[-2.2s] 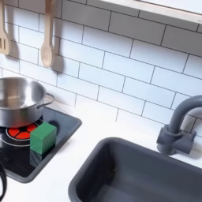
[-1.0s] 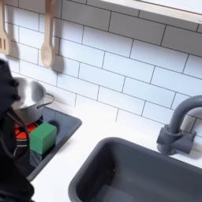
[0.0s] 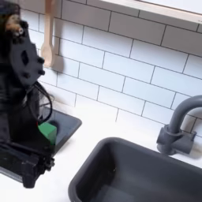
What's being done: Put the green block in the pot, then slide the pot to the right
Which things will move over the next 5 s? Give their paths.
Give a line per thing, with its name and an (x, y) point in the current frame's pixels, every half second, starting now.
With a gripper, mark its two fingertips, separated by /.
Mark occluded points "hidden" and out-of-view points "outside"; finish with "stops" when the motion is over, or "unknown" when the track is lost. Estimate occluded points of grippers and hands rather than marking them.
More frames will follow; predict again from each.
black robot gripper: (0, 168)/(29, 187) (0, 155)/(35, 172) (0, 139)/(37, 156) (4, 130)/(42, 145) (10, 126)/(47, 140) (11, 123)/(47, 137) (10, 120)/(45, 134) (14, 120)/(47, 134) (17, 122)/(48, 135) (18, 125)/(49, 137) (19, 128)/(49, 140)

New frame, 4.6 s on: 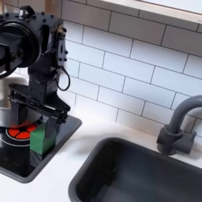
green block: (43, 138) (43, 138) (43, 138) (43, 138) (43, 138) (43, 138) (45, 140) (45, 143) (38, 140) (29, 135) (22, 123)
black robot gripper: (19, 125)/(49, 138) (20, 128)/(49, 141) (20, 132)/(49, 145) (21, 137)/(50, 151) (24, 139)/(53, 152) (26, 141)/(55, 154) (32, 144)/(55, 154) (34, 147)/(53, 155) (27, 144)/(47, 152) (19, 139)/(40, 147) (13, 128)/(34, 136)

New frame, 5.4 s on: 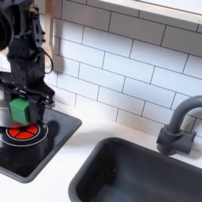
green block: (21, 110) (15, 99) (9, 91) (5, 83) (7, 80) (8, 94) (9, 102) (9, 102) (10, 103) (11, 104) (15, 109)
steel pot: (16, 102) (16, 102) (16, 102) (16, 102) (16, 102) (16, 102) (16, 102) (16, 102) (17, 103) (18, 105) (21, 110)
black robot gripper: (13, 117)/(34, 122) (7, 104)/(28, 110) (2, 96)/(21, 102) (0, 88)/(17, 93) (0, 85)/(19, 90) (0, 83)/(20, 91) (0, 84)/(20, 94) (0, 89)/(19, 100) (0, 96)/(21, 106) (0, 103)/(25, 113) (1, 110)/(29, 120)

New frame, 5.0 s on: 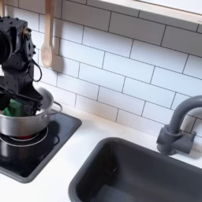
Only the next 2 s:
green block: (15, 109) (20, 115) (24, 120) (27, 125) (28, 127)
steel pot: (21, 110) (25, 116) (28, 121) (30, 126) (32, 128)
black robot gripper: (1, 110)/(29, 120) (6, 115)/(33, 125) (10, 120)/(37, 131) (13, 125)/(40, 137) (14, 127)/(42, 139)

